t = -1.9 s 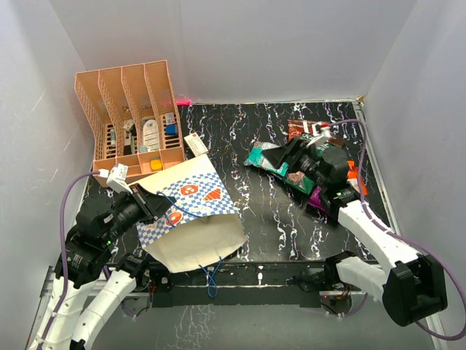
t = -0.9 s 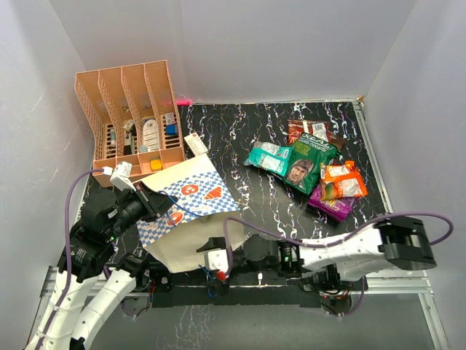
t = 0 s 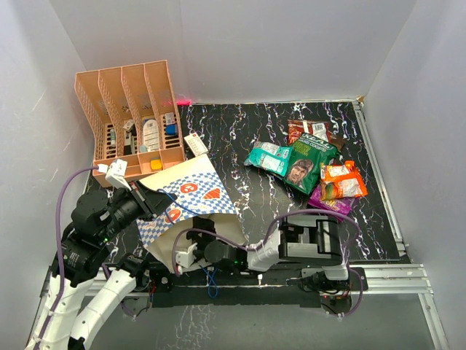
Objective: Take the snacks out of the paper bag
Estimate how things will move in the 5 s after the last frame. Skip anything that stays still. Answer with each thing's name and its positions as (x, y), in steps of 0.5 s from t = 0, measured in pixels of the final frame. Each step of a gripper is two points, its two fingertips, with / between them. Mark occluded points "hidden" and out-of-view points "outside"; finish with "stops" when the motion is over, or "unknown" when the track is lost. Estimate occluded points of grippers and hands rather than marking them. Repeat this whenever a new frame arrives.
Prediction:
small light green snack packet: hidden hidden hidden hidden hidden (204, 228) (202, 227) (214, 190) (285, 135) (287, 150) hidden
robot's right gripper: (192, 233)/(193, 217) (190, 218)/(194, 202) (194, 207)/(200, 192) (198, 197)/(201, 189) (197, 197)/(198, 195) (193, 233)/(193, 231) (208, 255)/(208, 252) (218, 190)/(220, 188) (278, 130)/(280, 129) (276, 146)/(278, 145) (258, 146)/(277, 141)

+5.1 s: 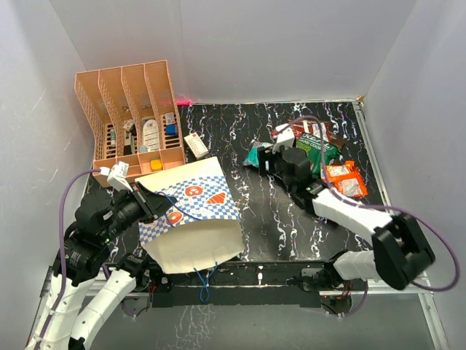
blue checkered paper bag: (190, 216) (190, 216) (190, 216) (190, 214) (189, 209) (188, 209) (187, 209) (183, 210) (183, 209) (187, 209) (192, 208)
yellow candy packet: hidden hidden hidden hidden hidden hidden hidden hidden hidden (190, 221) (226, 190)
robot's left gripper: (175, 198)/(176, 198) (176, 198)/(176, 197) (177, 197)/(177, 196) (177, 197)/(177, 197) (177, 198)/(177, 197) (173, 192)/(174, 192) (177, 191)/(177, 191) (178, 194)/(178, 194) (172, 199)/(173, 199) (172, 184)/(172, 184) (182, 167)/(182, 167)
robot's right gripper: (258, 154)/(276, 148) (244, 199)/(253, 181) (198, 281)/(194, 257) (169, 242)/(174, 232) (162, 232)/(173, 222) (174, 237)/(184, 225) (152, 225)/(166, 213) (149, 218)/(162, 208) (170, 210)/(174, 207) (184, 254)/(186, 248) (223, 190)/(229, 184)

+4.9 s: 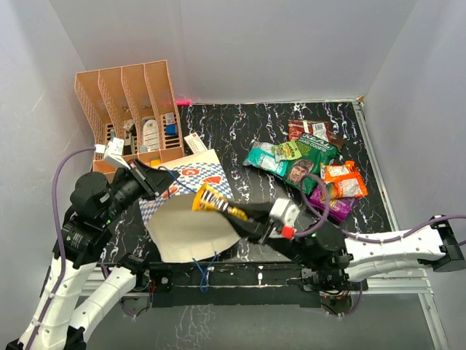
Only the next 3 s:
blue checkered paper bag: (189, 208) (212, 211) (207, 215) (188, 211) (197, 195) stops
yellow candy packet: (218, 203) (281, 105) (280, 132) (267, 166) (267, 177) stops
robot's left gripper: (178, 172)/(179, 172) (196, 137)/(196, 136) (177, 154)/(178, 154) (171, 159)/(171, 159) (169, 139)/(180, 136) (122, 143)/(152, 137) (102, 166)/(130, 166)
robot's right gripper: (218, 208)/(222, 202) (278, 112)/(285, 111) (278, 144)/(283, 143) (263, 169)/(268, 168) (255, 180)/(277, 177) (266, 152)/(293, 148) (323, 137)/(352, 133)

